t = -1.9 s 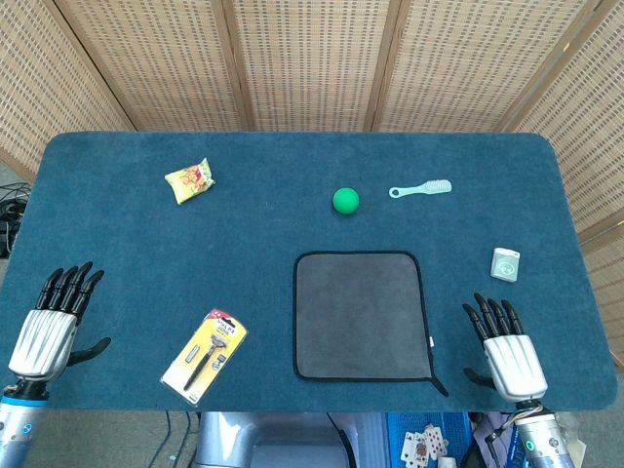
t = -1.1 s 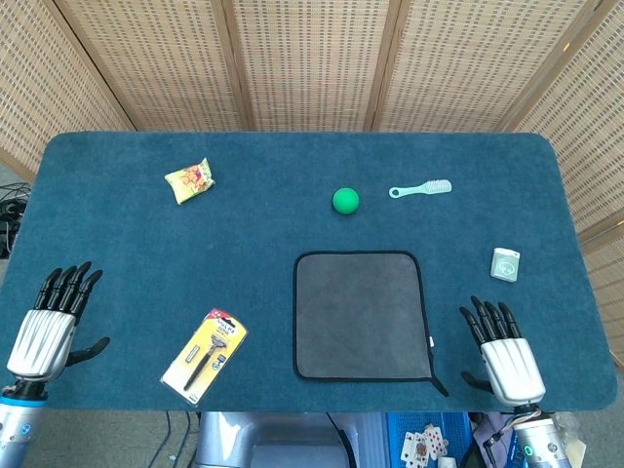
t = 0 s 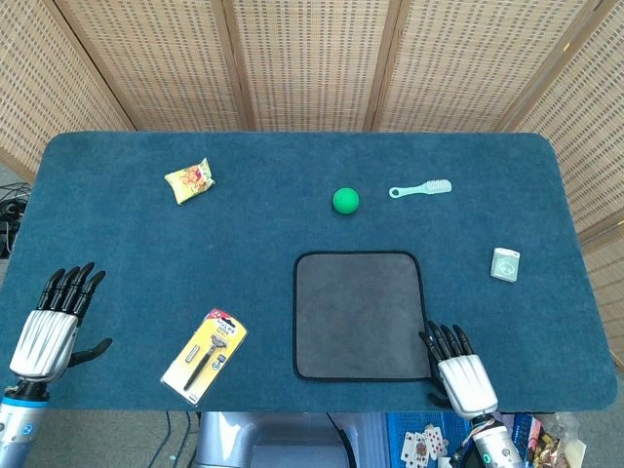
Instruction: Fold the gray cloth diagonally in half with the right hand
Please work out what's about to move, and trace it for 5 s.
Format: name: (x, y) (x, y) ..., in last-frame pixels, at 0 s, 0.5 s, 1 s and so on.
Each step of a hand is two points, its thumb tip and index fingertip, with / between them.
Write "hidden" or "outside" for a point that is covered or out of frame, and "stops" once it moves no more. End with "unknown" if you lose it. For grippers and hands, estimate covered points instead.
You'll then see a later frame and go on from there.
right robot hand: (429, 395)/(420, 332) (423, 387)/(417, 326) (420, 383)/(414, 324) (418, 381)/(414, 322) (421, 371)/(414, 320) (424, 370)/(417, 322) (428, 371)/(418, 323) (429, 368)/(418, 332) (426, 364)/(421, 348) (423, 359)/(420, 347) (414, 348)/(414, 338)

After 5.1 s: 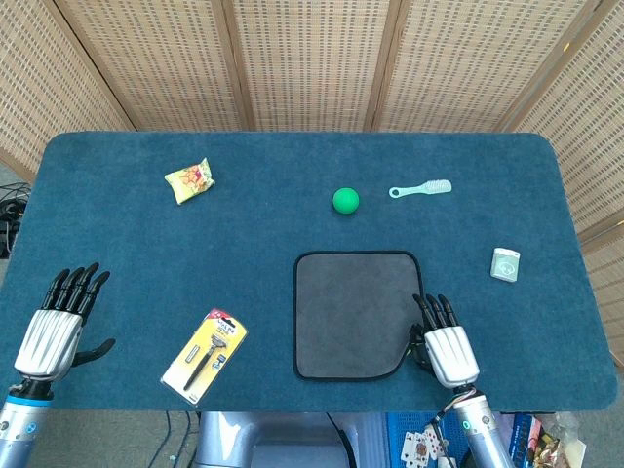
gray cloth with green underside: (359, 314) (357, 313) (354, 310) (351, 307) (349, 304) (348, 302) (347, 300) (347, 299) stops
right robot hand: (412, 345)/(412, 335) (398, 329)/(395, 319) (380, 309)/(376, 299) (366, 294)/(362, 284) (354, 283)/(350, 273) (348, 275)/(345, 265) (350, 266)/(346, 255) (349, 261)/(345, 250) (345, 260)/(341, 250) (336, 262)/(332, 253) (327, 262)/(323, 254)

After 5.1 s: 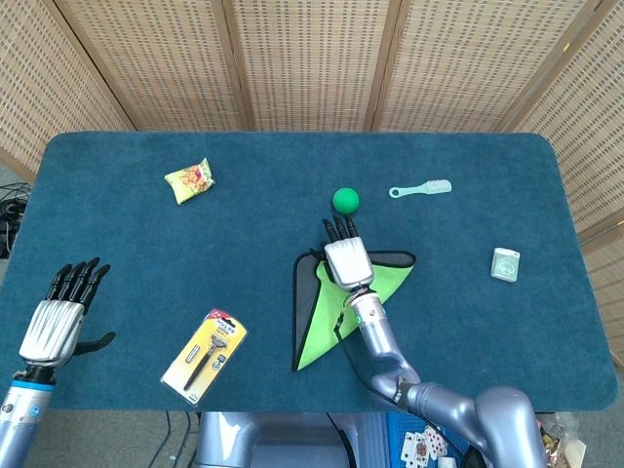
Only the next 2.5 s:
right robot hand: (326, 262)/(321, 254) (319, 258)/(314, 251) (314, 256)/(309, 249) (311, 252)/(306, 243) (315, 251)/(309, 238) (319, 252)/(312, 226)

